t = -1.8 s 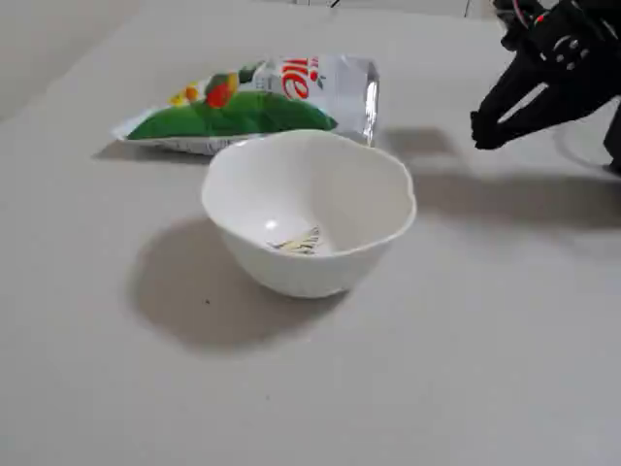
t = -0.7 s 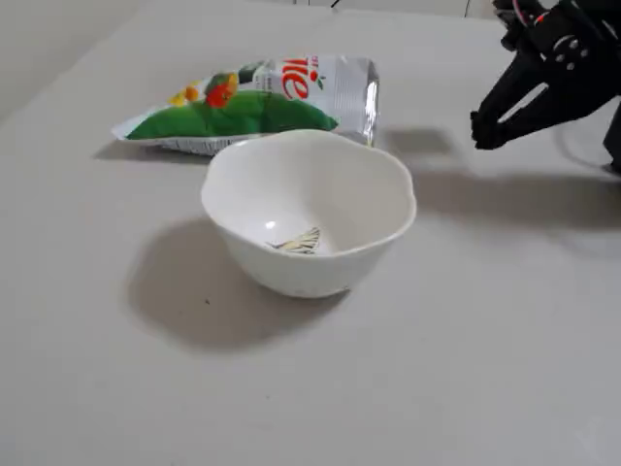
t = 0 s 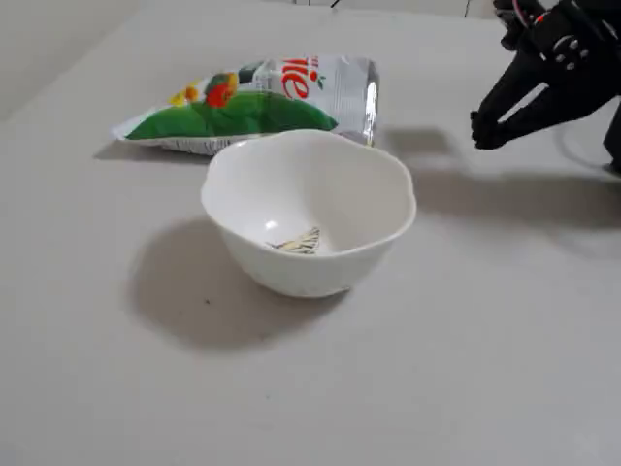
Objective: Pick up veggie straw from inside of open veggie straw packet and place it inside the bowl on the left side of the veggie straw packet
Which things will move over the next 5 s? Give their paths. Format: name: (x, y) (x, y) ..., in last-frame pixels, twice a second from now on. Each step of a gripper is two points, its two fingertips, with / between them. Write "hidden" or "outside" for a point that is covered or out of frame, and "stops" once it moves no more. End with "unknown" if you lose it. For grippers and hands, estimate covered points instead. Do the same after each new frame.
yellow veggie straw: hidden hidden hidden hidden hidden hidden (357, 125) (408, 121) (344, 177) (308, 234) (301, 257)
black gripper: (475, 131)/(479, 145) (473, 134)/(477, 147) (447, 115)/(452, 124) (396, 112)/(401, 120) (359, 122)/(365, 133) (356, 126)/(362, 136) (375, 126)/(380, 133) (420, 121)/(424, 129) (351, 148)/(358, 159) (368, 113)/(375, 125) (433, 52)/(438, 64)

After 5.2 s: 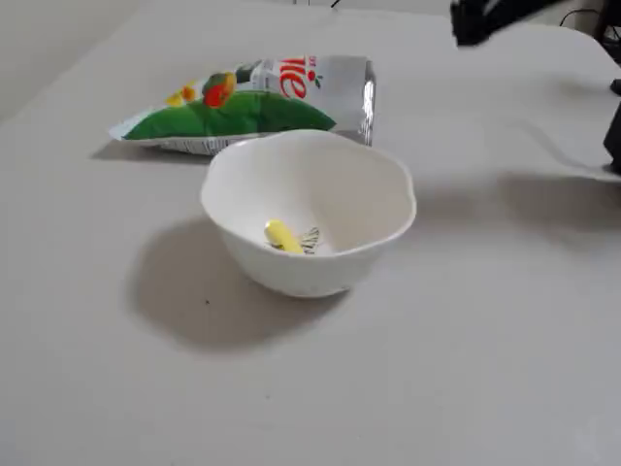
black gripper: (456, 31)/(461, 43) (475, 102)/(480, 114) (482, 129)/(487, 142) stops

